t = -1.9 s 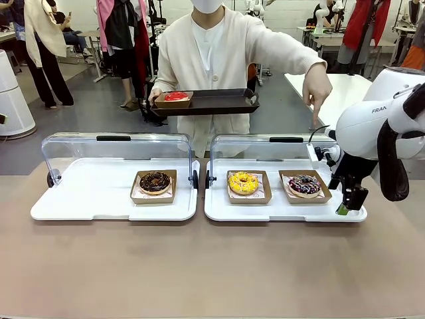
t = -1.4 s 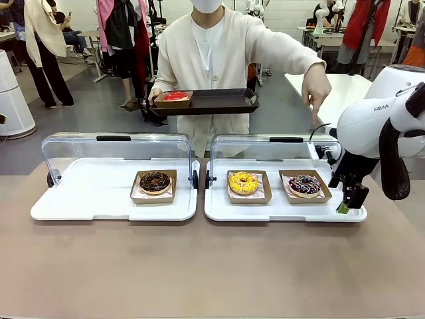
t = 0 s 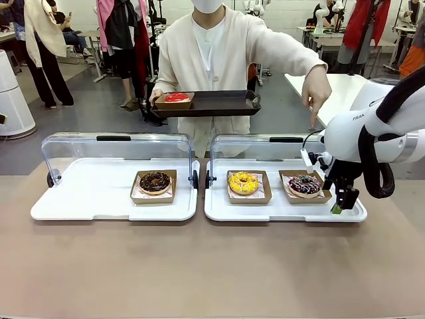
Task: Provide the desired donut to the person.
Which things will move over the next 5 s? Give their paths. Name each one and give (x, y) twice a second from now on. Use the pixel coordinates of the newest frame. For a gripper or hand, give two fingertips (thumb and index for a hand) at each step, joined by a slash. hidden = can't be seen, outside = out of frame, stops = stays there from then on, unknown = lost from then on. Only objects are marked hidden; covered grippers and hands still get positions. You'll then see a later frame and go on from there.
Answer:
dark sprinkled donut in a cardboard box: (305, 186) (305, 186) (305, 186) (305, 186) (305, 186) (306, 187) (311, 190) (310, 191) (311, 190) (322, 163) (318, 127)
hand on the right: (305, 106)/(311, 128) (305, 106)/(312, 128) (305, 105)/(311, 128) (305, 105)/(311, 128) (305, 105)/(310, 127) (304, 104)/(310, 126) (304, 104)/(310, 127) (305, 105)/(311, 127) (302, 102)/(308, 117) (275, 97)/(278, 110) (262, 97)/(262, 108)
robot's right gripper: (327, 190)/(336, 212) (328, 190)/(337, 211) (326, 191)/(334, 211) (324, 194)/(332, 213) (324, 196)/(332, 214) (325, 204)/(327, 210) (326, 207)/(327, 208) (326, 207)/(327, 207) (329, 198)/(329, 198) (343, 170)/(343, 170) (340, 127)/(341, 127)

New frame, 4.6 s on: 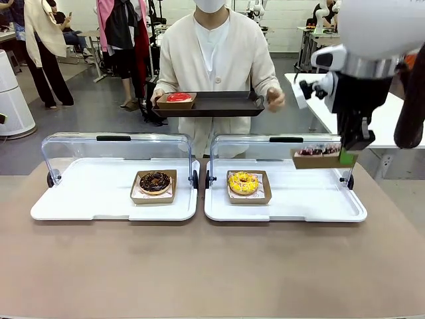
dark sprinkled donut in a cardboard box: (324, 157) (316, 120) (316, 119) (315, 118) (315, 118) (315, 118) (286, 114) (256, 110) (251, 115) (245, 119) (242, 119)
red glazed donut in a cardboard box: (177, 101) (177, 103) (173, 106) (169, 108) (165, 111) (163, 118) (163, 119) (162, 119) (161, 118) stops
black serving tray: (208, 104) (209, 106) (207, 109) (205, 113) (203, 116) (204, 122) (204, 123) (204, 122) (203, 122) stops
hand on the left: (160, 96)/(154, 106) (161, 97)/(155, 108) (155, 99)/(149, 109) (150, 101)/(143, 111) (144, 102)/(137, 112) (141, 108)/(135, 118) (140, 109)/(134, 119) (139, 109)/(134, 119) stops
hand on the right: (269, 96)/(271, 108) (260, 97)/(260, 108) (262, 99)/(262, 111) (263, 101)/(265, 115) (265, 104)/(267, 118) (268, 109)/(270, 123) (269, 109)/(271, 124) (269, 109)/(271, 123) (270, 108)/(272, 122) stops
robot's right gripper: (345, 162)/(345, 163) (338, 123)/(338, 123) (337, 121)/(337, 121) (336, 120)/(337, 121) (336, 120)/(337, 121) (336, 120)/(337, 121) (317, 117)/(317, 117) (269, 112)/(269, 112) (257, 121)/(257, 121) (255, 118)/(259, 129) (253, 114)/(258, 129)

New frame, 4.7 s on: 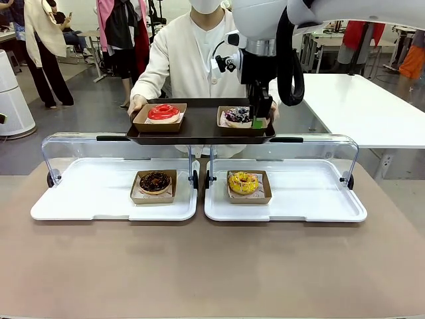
dark sprinkled donut in a cardboard box: (242, 120) (242, 118) (239, 118) (239, 112) (254, 102) (285, 96) (310, 91) (318, 89) (328, 90) (338, 92) (353, 96)
red glazed donut in a cardboard box: (160, 117) (160, 115) (157, 116) (159, 111) (182, 102) (226, 100) (273, 101) (309, 103) (341, 105) (354, 108) (368, 113)
black serving tray: (201, 121) (201, 119) (198, 120) (200, 115) (221, 106) (258, 102) (293, 99) (314, 98) (334, 99) (346, 101) (360, 107)
hand on the left: (138, 107)/(132, 118) (138, 105)/(131, 116) (135, 106)/(129, 117) (137, 102)/(131, 113) (160, 96)/(157, 106) (204, 98)/(207, 110) (257, 100)/(259, 111) (305, 105)/(305, 113) (345, 110)/(344, 116) (362, 113)/(360, 119) (375, 119)/(373, 124)
hand on the right: (271, 107)/(272, 121) (270, 105)/(272, 119) (262, 100)/(266, 115) (262, 98)/(268, 111) (272, 93)/(279, 103) (290, 86)/(301, 92) (301, 81)/(314, 83) (300, 80)/(312, 81) (304, 81)/(315, 83) (313, 84)/(324, 85) (328, 88)/(338, 89)
robot's right gripper: (253, 116)/(258, 128) (252, 112)/(259, 129) (270, 111)/(279, 127) (350, 119)/(365, 139) (362, 127)/(377, 149) (344, 118)/(358, 138) (358, 97)/(370, 116) (402, 126)/(423, 142) (406, 127)/(423, 144) (404, 132)/(422, 147) (405, 131)/(423, 146)

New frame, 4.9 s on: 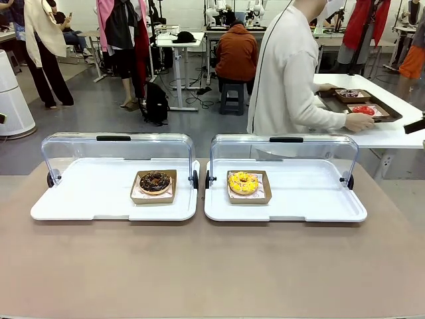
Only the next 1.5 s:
dark sprinkled donut in a cardboard box: (352, 95) (355, 100) (357, 104) (357, 104)
red glazed donut in a cardboard box: (367, 112) (371, 116) (374, 119) (374, 119)
black serving tray: (359, 106) (363, 110) (366, 113) (366, 113)
hand on the left: (373, 118)/(372, 124) (380, 122)/(378, 128) (384, 125)/(381, 130) (384, 125)/(381, 130)
hand on the right: (327, 87)/(337, 88) (331, 92)/(341, 93) (333, 95)/(343, 96) (333, 95)/(343, 96)

